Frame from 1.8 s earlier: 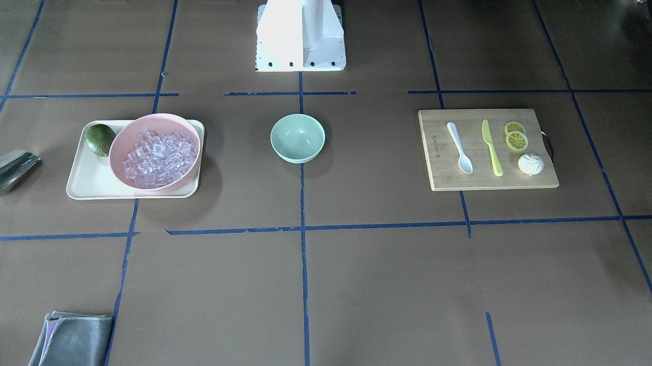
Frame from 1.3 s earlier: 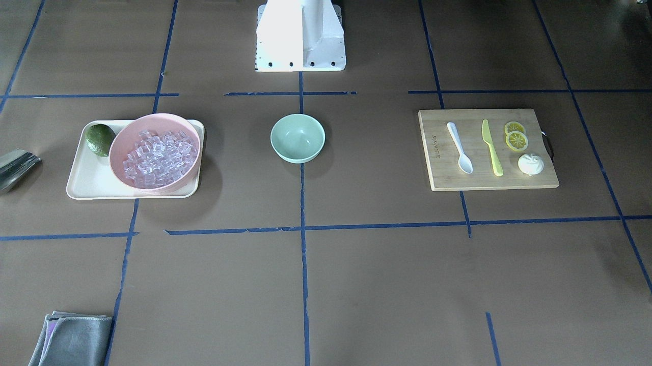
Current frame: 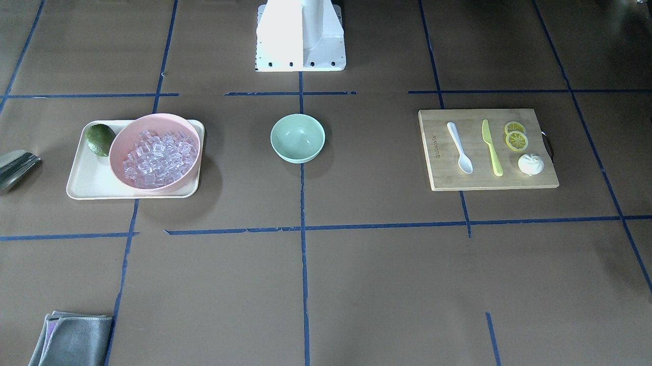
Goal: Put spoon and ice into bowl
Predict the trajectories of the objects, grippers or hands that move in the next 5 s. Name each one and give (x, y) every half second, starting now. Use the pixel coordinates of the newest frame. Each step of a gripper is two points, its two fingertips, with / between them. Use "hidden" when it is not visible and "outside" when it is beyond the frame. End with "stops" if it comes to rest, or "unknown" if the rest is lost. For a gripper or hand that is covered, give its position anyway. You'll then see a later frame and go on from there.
white plastic spoon: (461, 148) (461, 148) (461, 148) (461, 148) (461, 148) (461, 148) (461, 148) (461, 148) (461, 148) (454, 146) (426, 135)
robot's left gripper: outside/(651, 118) (625, 126)/(587, 122) (555, 129)/(519, 131) (503, 132)/(470, 137) (484, 137)/(452, 142) (476, 144)/(446, 148) (470, 145)/(443, 149) (465, 146)/(445, 149) (466, 146)/(447, 149) (460, 147)/(453, 148) (453, 137)/(448, 137)

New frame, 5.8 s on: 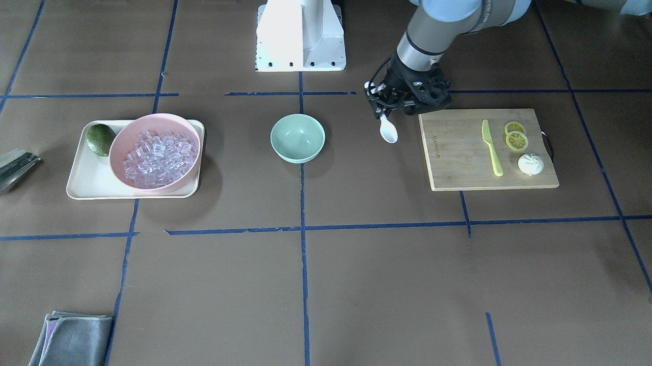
white plastic spoon: (384, 118) (324, 120) (308, 125) (299, 130) stops
robot's left gripper: (385, 114)/(380, 115) (322, 116)/(317, 117) (299, 122)/(294, 123) (301, 118)/(286, 120) (330, 119)/(295, 126) (406, 108)/(368, 112) (466, 102)/(428, 104) (478, 100)/(440, 103) stops
robot's right gripper: outside (13, 142)/outside (73, 140)/(31, 142) (91, 138)/(48, 141) (115, 139)/(73, 141) (153, 141)/(111, 142) (169, 138)/(130, 141) (175, 142)/(137, 144) (175, 148)/(138, 149) (175, 149)/(142, 150) (170, 151)/(151, 151)

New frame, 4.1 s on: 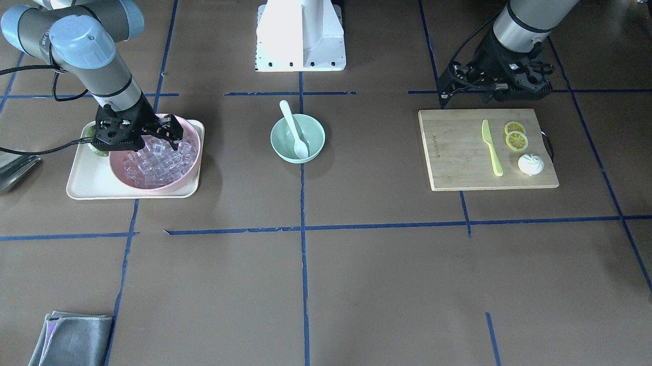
clear ice cube: (161, 149) (161, 149) (161, 149) (160, 148) (168, 143) (194, 134) (227, 129) (263, 125) (296, 122) (303, 135) (307, 142)
robot's left gripper: (480, 98)/(442, 100) (481, 97)/(443, 99) (482, 96)/(443, 99) (481, 97)/(443, 99) (482, 96)/(444, 99) (523, 100)/(482, 101) (621, 103)/(576, 98) outside/(648, 86) outside outside outside
robot's right gripper: (175, 148)/(138, 150) (174, 150)/(143, 151) (169, 151)/(152, 151) (168, 150)/(155, 150) (165, 146)/(156, 146) (194, 136)/(184, 137) (246, 123)/(236, 124) (287, 121)/(278, 122) (301, 122)/(292, 123) (311, 120)/(283, 122) (281, 115)/(241, 118)

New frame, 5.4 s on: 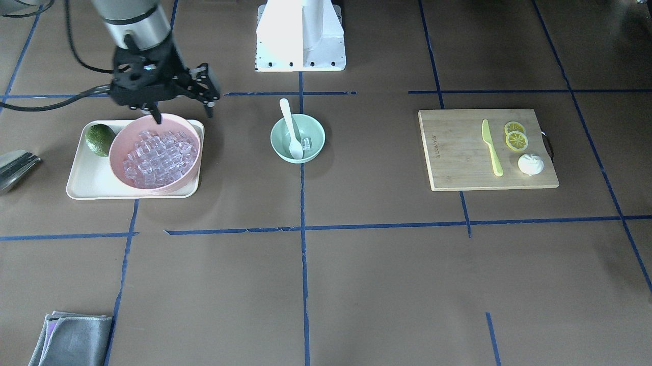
robot's right gripper: (209, 116)/(162, 121) (60, 126)/(6, 136) outside outside outside outside outside stops

